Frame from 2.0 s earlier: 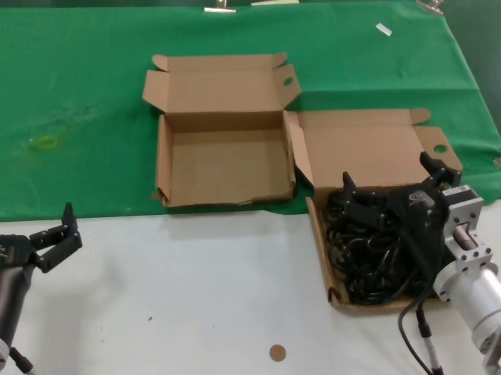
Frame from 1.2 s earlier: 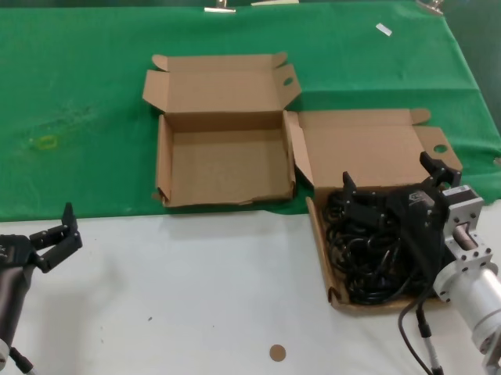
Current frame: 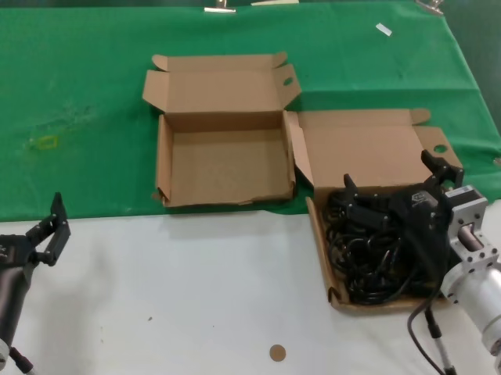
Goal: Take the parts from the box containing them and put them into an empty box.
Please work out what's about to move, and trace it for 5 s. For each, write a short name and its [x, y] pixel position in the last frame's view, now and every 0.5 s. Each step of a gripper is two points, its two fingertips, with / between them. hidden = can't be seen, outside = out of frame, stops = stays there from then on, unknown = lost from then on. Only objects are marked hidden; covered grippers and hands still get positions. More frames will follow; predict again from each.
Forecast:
black bundled power cord: [381, 243] [381, 243] [381, 243] [381, 243] [381, 243] [381, 243] [382, 243] [383, 242] [374, 231] [358, 211] [341, 192]
robot's left gripper: outside/[60, 198] [14, 197]/[45, 194] [24, 194]/[36, 194] stops
robot's right gripper: [350, 180]/[424, 157] [354, 184]/[424, 145] [366, 208]/[413, 140] [395, 248]/[408, 167] [417, 277]/[407, 196] [413, 274]/[400, 201] [404, 270]/[393, 211] [397, 256]/[391, 228] [397, 247]/[394, 234] [390, 228]/[388, 218] [345, 198]/[344, 188]

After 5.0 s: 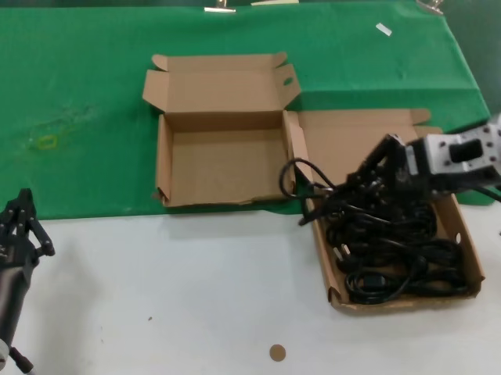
black bundled power cord: [341, 192] [274, 174] [232, 163] [221, 164] [219, 169] stops
robot's left gripper: [27, 194]/[33, 194] [27, 194]/[33, 194] [27, 194]/[33, 194] [27, 194]/[33, 194] [27, 194]/[33, 194] [27, 194]/[33, 194] [22, 195]/[38, 194] [10, 197]/[48, 195] outside/[62, 199] outside/[70, 203] outside/[71, 204]
robot's right gripper: [345, 198]/[344, 188] [281, 175]/[279, 166] [234, 166]/[232, 157] [231, 156]/[229, 147] [227, 150]/[224, 133] [228, 159]/[222, 119] [210, 175]/[212, 110] [201, 177]/[225, 106] [221, 170]/[267, 109] [268, 166]/[331, 124] [335, 174]/[408, 151]

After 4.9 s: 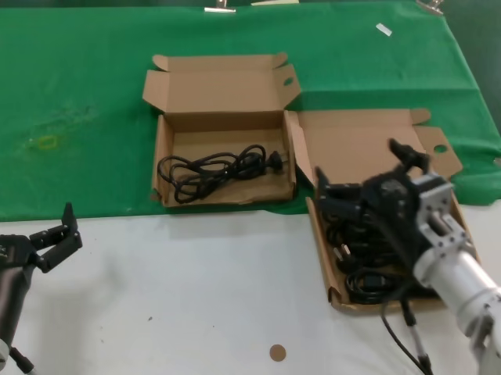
robot's right gripper: [322, 172]/[393, 145] [349, 176]/[423, 157] stops

